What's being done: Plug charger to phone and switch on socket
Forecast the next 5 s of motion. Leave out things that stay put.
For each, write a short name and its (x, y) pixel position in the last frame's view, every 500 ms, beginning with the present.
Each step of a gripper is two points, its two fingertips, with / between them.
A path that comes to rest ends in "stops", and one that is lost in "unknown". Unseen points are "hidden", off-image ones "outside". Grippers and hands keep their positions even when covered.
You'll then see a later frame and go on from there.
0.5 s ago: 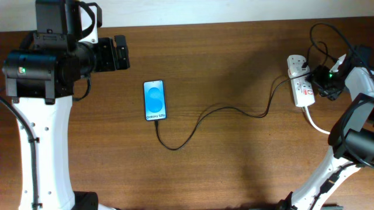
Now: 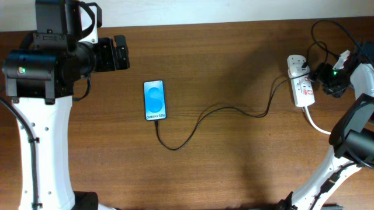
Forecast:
robot's left gripper: (89, 55)/(126, 50) (89, 55)/(126, 51) (89, 55)/(126, 51) (89, 55)/(126, 51) (89, 55)/(126, 51) (89, 55)/(126, 51) (89, 55)/(125, 51) (89, 55)/(125, 51) (77, 88)/(117, 84) (65, 108)/(106, 104) (87, 136)/(120, 132)
robot's right gripper: (303, 81)/(319, 92) (303, 82)/(320, 92) (301, 82)/(318, 92) (328, 84)/(345, 99) (279, 121)/(313, 121) (264, 104)/(299, 89) (247, 132)/(276, 120) (246, 136)/(273, 124) stops

